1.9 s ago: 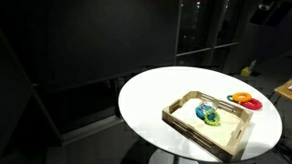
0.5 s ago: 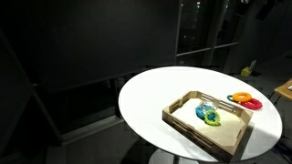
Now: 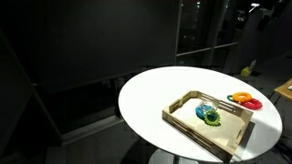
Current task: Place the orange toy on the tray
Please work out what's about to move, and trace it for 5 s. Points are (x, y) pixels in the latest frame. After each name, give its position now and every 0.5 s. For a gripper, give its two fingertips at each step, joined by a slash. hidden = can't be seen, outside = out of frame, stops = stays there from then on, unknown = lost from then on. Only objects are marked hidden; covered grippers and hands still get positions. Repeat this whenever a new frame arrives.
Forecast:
gripper: (259, 33)/(240, 31) (263, 47)/(245, 48) (262, 57)/(246, 60) (262, 57)/(246, 60) (262, 60)/(246, 63) (266, 70)/(249, 72) (268, 79)/(250, 81) (263, 85)/(246, 88) (261, 89)/(244, 92) (261, 92)/(244, 94) (257, 96)/(247, 97)

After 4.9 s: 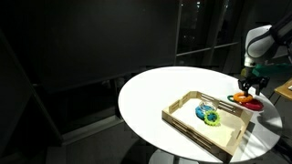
orange ring toy: (243, 97) (242, 95) (240, 92) (234, 83) (226, 81) (222, 88) (224, 97) (223, 102) (221, 111) (221, 114) (221, 114)
gripper: (258, 95)/(247, 97) (253, 96)/(248, 97) (247, 91)/(245, 91) (241, 81)/(239, 82) (232, 80)/(230, 81) (228, 87)/(226, 88) (231, 97)/(229, 98) (230, 102)/(228, 102) (228, 103)/(224, 104) (234, 100)/(221, 102) (247, 91)/(231, 94)

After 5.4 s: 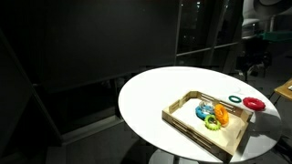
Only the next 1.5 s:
gripper: (262, 78)/(245, 81) (279, 56)/(262, 59) (289, 34)/(271, 35) (289, 23)/(271, 24)

